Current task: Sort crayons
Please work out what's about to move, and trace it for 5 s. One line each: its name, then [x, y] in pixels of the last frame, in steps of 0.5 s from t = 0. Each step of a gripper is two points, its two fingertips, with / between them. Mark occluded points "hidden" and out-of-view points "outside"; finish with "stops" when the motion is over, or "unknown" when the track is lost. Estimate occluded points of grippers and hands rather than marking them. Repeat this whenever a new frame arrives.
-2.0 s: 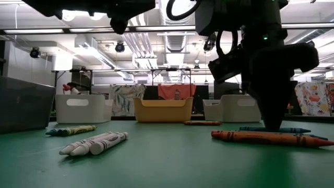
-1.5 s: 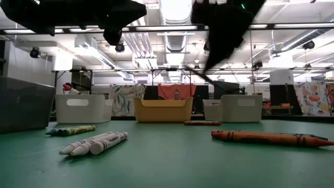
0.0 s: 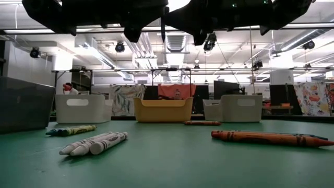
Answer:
blue crayon: [163, 23] [143, 40] [120, 58] [90, 84] [85, 95] [89, 99] hidden hidden hidden hidden hidden
robot's left gripper: [167, 9]/[167, 3] [165, 11]/[165, 10] [123, 55]/[123, 55] [98, 78]/[98, 78] [90, 95]/[90, 95] [94, 99]/[95, 99] [93, 102]/[96, 103] [99, 89]/[102, 90] [117, 63]/[119, 63] [123, 55]/[125, 54] [127, 53]/[128, 52]
robot's right gripper: [163, 20]/[163, 21] [162, 19]/[162, 22] [169, 32]/[172, 37] [169, 35]/[172, 39] [170, 40]/[174, 45] [171, 45]/[175, 48] [172, 47]/[175, 51] [172, 47]/[175, 51] [167, 39]/[170, 45] [214, 54]/[215, 60] outside

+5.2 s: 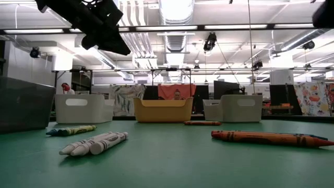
robot's left gripper: [127, 53]/[129, 52] [129, 51]/[130, 50] [129, 50]/[130, 50] [129, 50]/[130, 50] [129, 50]/[130, 49] [129, 50]/[131, 49] [130, 48]/[132, 48] stops

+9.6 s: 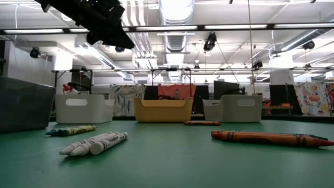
dark crayon: hidden hidden hidden hidden hidden hidden [234, 65] [234, 80] [234, 94] hidden hidden
robot's left gripper: [131, 46]/[133, 46] [131, 47]/[133, 46] [131, 46]/[133, 46] [131, 46]/[133, 46] [131, 46]/[133, 46] [131, 46]/[133, 46] [132, 45]/[133, 44] [132, 46]/[133, 45] [132, 45]/[133, 45] [132, 45]/[133, 45] [137, 40]/[138, 39]
robot's right gripper: outside outside outside outside outside outside [290, 69]/[290, 69] [233, 83]/[233, 83] [232, 95]/[232, 95] [229, 97]/[231, 97] [222, 88]/[225, 89]

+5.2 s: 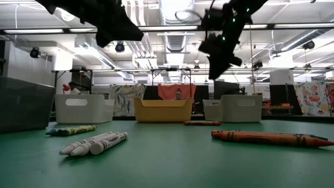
robot's left gripper: [141, 38]/[142, 36] [139, 50]/[141, 47] [122, 74]/[123, 73] [117, 86]/[113, 86] [89, 90]/[83, 92] [94, 114]/[87, 117] [111, 111]/[92, 118] [109, 124]/[88, 131] [105, 126]/[83, 133] [103, 127]/[80, 134] [100, 134]/[77, 140]
robot's right gripper: [210, 78]/[213, 79] [203, 65]/[204, 66] [208, 76]/[209, 77] [206, 74]/[207, 75] stops

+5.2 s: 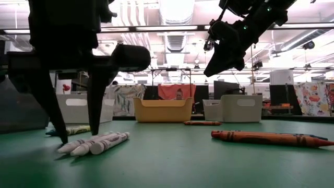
white crayon: [87, 142] [87, 142] [88, 142] [88, 142] [88, 142] [88, 142] [88, 142] [88, 142] [87, 142] [83, 142] [79, 143]
white crayon: [110, 143] [113, 143] [117, 143] stops
robot's left gripper: [93, 135]/[70, 141] [97, 122]/[76, 127] [112, 77]/[105, 79] [85, 70]/[87, 67] [80, 92]/[84, 90] [89, 99]/[93, 99] [88, 107]/[103, 109] [86, 123]/[102, 126] [85, 126]/[101, 130] [82, 127]/[98, 130] [78, 131]/[93, 135]
robot's right gripper: [205, 74]/[206, 75] [206, 75]/[207, 76] [193, 57]/[193, 60] [205, 58]/[203, 60] [235, 71]/[233, 73] [241, 75]/[239, 77] [244, 77]/[241, 79] [245, 80]/[242, 81] [246, 80]/[243, 82] [249, 84]/[246, 85] [249, 87]/[246, 88]

